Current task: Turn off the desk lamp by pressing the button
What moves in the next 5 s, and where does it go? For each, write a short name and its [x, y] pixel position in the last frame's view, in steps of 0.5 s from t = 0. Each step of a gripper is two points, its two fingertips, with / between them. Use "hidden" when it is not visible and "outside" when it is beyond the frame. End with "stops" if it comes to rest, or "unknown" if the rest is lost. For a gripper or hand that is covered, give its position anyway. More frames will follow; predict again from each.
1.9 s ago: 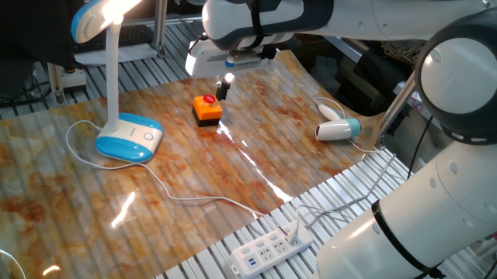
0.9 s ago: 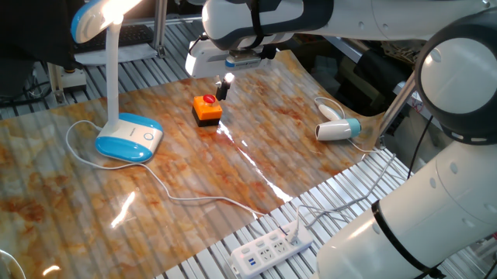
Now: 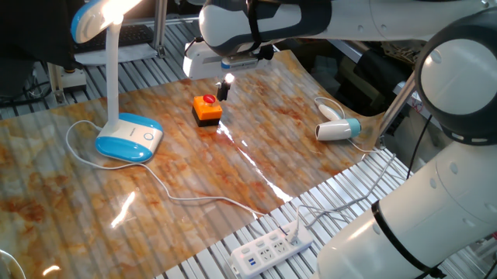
gripper: [222, 99]/[222, 99] [221, 100]/[221, 100] [219, 103]/[219, 103] [217, 106]/[217, 106] [215, 110]/[215, 110] [212, 115]/[212, 115] [211, 121]/[211, 121] [207, 123]/[207, 123] [206, 125]/[206, 125] [206, 126]/[206, 126] [202, 127]/[202, 127]

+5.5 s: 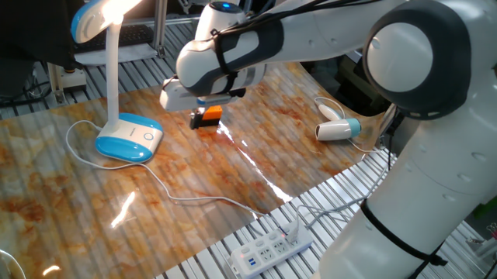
gripper: [193, 128]/[193, 128] [186, 130]/[186, 130] [182, 130]/[182, 130] [176, 128]/[176, 128] [171, 129]/[171, 129] [170, 129]/[170, 129] [170, 129]/[170, 129] [167, 129]/[167, 129] [166, 130]/[166, 130] [162, 128]/[162, 128] [159, 125]/[159, 125]

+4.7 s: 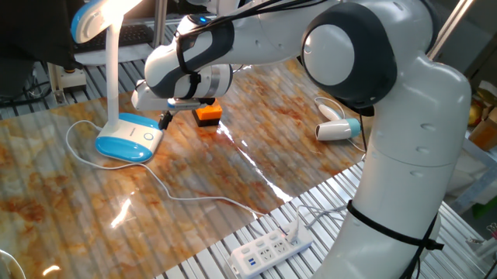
gripper: [162, 128]/[162, 128] [159, 124]/[159, 124] [158, 123]/[158, 123] [158, 123]/[158, 123] [159, 123]/[159, 123] [158, 124]/[158, 124] [156, 125]/[156, 125] [155, 125]/[155, 125] [154, 125]/[154, 125] [153, 127]/[153, 127] [150, 132]/[150, 132]

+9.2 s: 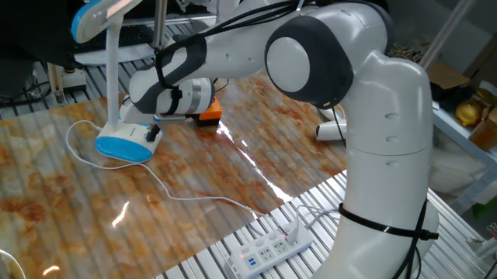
gripper: [150, 140]/[150, 140] [150, 141]/[150, 141] [150, 140]/[150, 140] [149, 139]/[149, 139] [149, 138]/[149, 138] [149, 137]/[149, 137] [151, 138]/[151, 138] [154, 132]/[154, 132] [156, 132]/[156, 132] [161, 131]/[161, 131] [167, 130]/[167, 130]

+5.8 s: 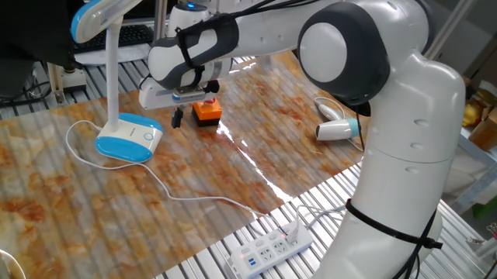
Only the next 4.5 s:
gripper: [176, 127]/[176, 127] [176, 126]/[176, 126] [175, 126]/[175, 126] [177, 126]/[177, 126] [187, 115]/[187, 115] [200, 107]/[200, 107] [205, 104]/[205, 104] [206, 104]/[206, 104] [206, 103]/[206, 103] [212, 101]/[212, 101]

